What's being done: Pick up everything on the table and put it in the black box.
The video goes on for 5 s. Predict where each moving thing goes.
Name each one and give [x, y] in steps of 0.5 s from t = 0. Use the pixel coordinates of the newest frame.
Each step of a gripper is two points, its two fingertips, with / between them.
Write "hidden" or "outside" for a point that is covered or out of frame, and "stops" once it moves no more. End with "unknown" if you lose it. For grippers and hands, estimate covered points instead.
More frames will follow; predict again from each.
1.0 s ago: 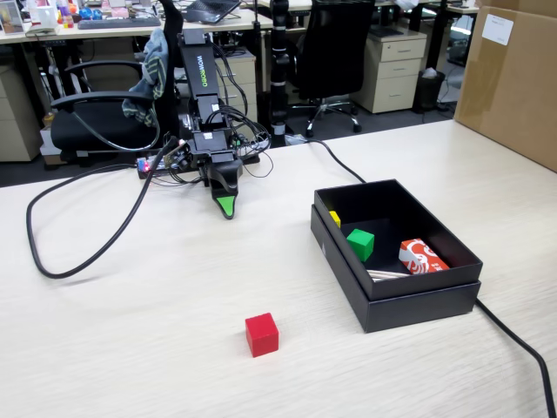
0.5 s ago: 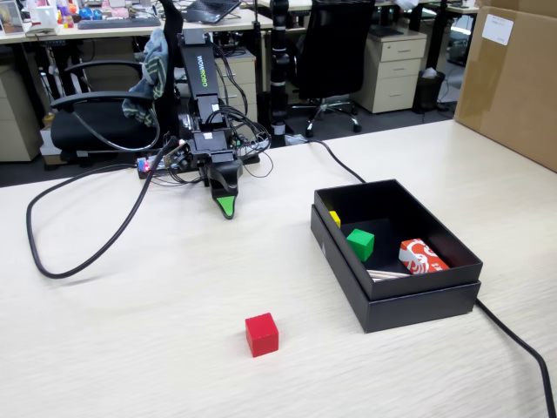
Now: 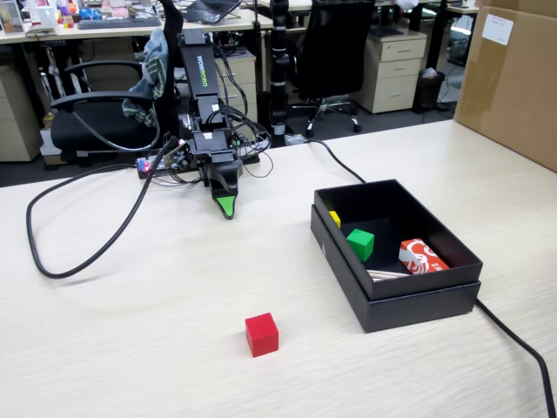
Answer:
red cube: [262, 334] [262, 334] [262, 334] [262, 334] [262, 334] [262, 334] [262, 334] [262, 334] [261, 333] [259, 328] [261, 308]
robot gripper: [229, 218]/[232, 193] [229, 218]/[232, 193] [229, 218]/[232, 193] [234, 226]/[239, 204] [248, 245]/[254, 231] [261, 265]/[270, 258] [262, 313]/[270, 319] [260, 317]/[269, 327] [261, 320]/[270, 333] [261, 319]/[272, 333] [261, 298]/[271, 310]

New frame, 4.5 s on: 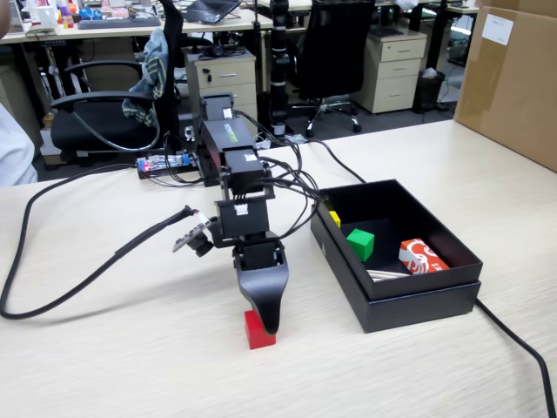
red cube: [259, 328] [261, 308] [263, 287] [312, 209] [363, 185] [366, 217] [375, 224] [383, 231] stops
robot gripper: [261, 319]/[272, 333] [261, 298]/[271, 310] [262, 277]/[270, 287] [306, 201]/[320, 202] [355, 178]/[373, 178] [358, 202]/[376, 205] [356, 186]/[379, 177] [354, 170]/[382, 148] [303, 189]/[318, 166] [251, 209]/[254, 184] [239, 216]/[239, 190]

